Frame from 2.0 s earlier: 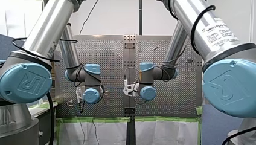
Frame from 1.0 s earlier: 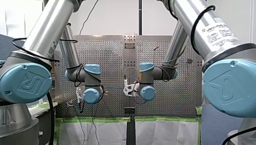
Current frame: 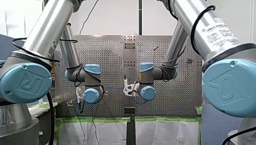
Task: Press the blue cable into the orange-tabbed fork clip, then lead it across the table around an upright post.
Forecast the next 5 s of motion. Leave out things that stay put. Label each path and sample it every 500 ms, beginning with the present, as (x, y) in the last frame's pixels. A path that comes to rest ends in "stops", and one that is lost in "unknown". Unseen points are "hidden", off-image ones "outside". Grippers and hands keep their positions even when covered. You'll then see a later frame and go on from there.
blue cable: (93, 119) (93, 119) (93, 119) (93, 119) (93, 119) (91, 121) (89, 122) (89, 123) (89, 121) (87, 119) (86, 120)
robot's left gripper: (101, 88) (101, 88) (101, 88) (101, 88) (101, 88) (99, 97) (99, 98) (99, 98) (99, 94) (93, 90) (92, 90)
robot's right gripper: (137, 85) (137, 85) (137, 85) (137, 85) (137, 85) (137, 85) (136, 87) (132, 99) (134, 95) (132, 86) (130, 90)

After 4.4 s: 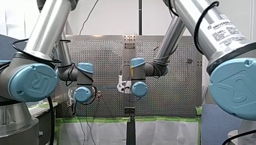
blue cable: (87, 119) (86, 119) (86, 120) (85, 121) (82, 121) (81, 122) (81, 122) (82, 122) (83, 121) (84, 121) (85, 121)
robot's left gripper: (94, 90) (92, 90) (93, 93) (92, 98) (89, 98) (88, 100) (87, 104) (88, 103) (89, 100) (90, 99) (92, 96)
robot's right gripper: (133, 85) (130, 90) (129, 96) (131, 104) (132, 106) (130, 101) (131, 101) (131, 100) (131, 100) (132, 99) (137, 98)

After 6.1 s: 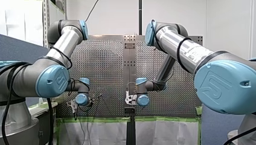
blue cable: (88, 121) (90, 120) (92, 120) (93, 120) stops
robot's left gripper: (91, 103) (91, 98) (91, 101) (93, 103) (95, 98) (95, 99) (96, 99) (102, 96) (105, 95) stops

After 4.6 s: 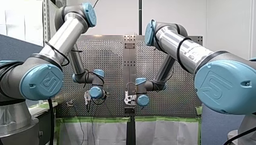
blue cable: (92, 118) (93, 118) (92, 118) (93, 118) (93, 118) (93, 118) (94, 115) (95, 110) (97, 105) (98, 101) (99, 97)
robot's left gripper: (104, 95) (105, 95) (105, 97) (106, 96) (106, 96) (106, 96) (109, 93) (110, 85) (111, 73) (111, 58) (111, 40)
robot's right gripper: (135, 99) (135, 99) (135, 99) (135, 99) (135, 99) (135, 99) (135, 93) (135, 82) (135, 70) (137, 57) (141, 42)

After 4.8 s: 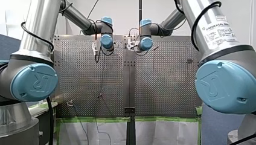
blue cable: (99, 98) (100, 95) (100, 93) (101, 90) (102, 89) (103, 88) (104, 88) (105, 87) (107, 87) (108, 86) (111, 84)
robot's left gripper: (111, 48) (112, 36) (119, 35) (127, 34) (134, 37) (141, 42) (143, 41) (146, 42) (147, 49) (144, 53) (144, 54)
robot's right gripper: (139, 48) (145, 34) (153, 28) (164, 30) (169, 32) (173, 35) (177, 38) (179, 41) (178, 46) (177, 56) (176, 67)

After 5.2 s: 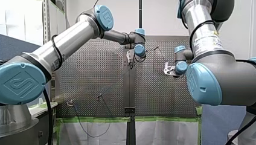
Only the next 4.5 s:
blue cable: (113, 83) (119, 79) (123, 75) (126, 73) (128, 71) stops
robot's left gripper: (143, 55) (142, 55) (141, 55) (140, 55) (139, 55) (139, 55) (138, 56) (138, 59) (140, 62) (138, 62)
robot's right gripper: (176, 75) (181, 92) (187, 101) (193, 109) (199, 117) (200, 116) (199, 114) stops

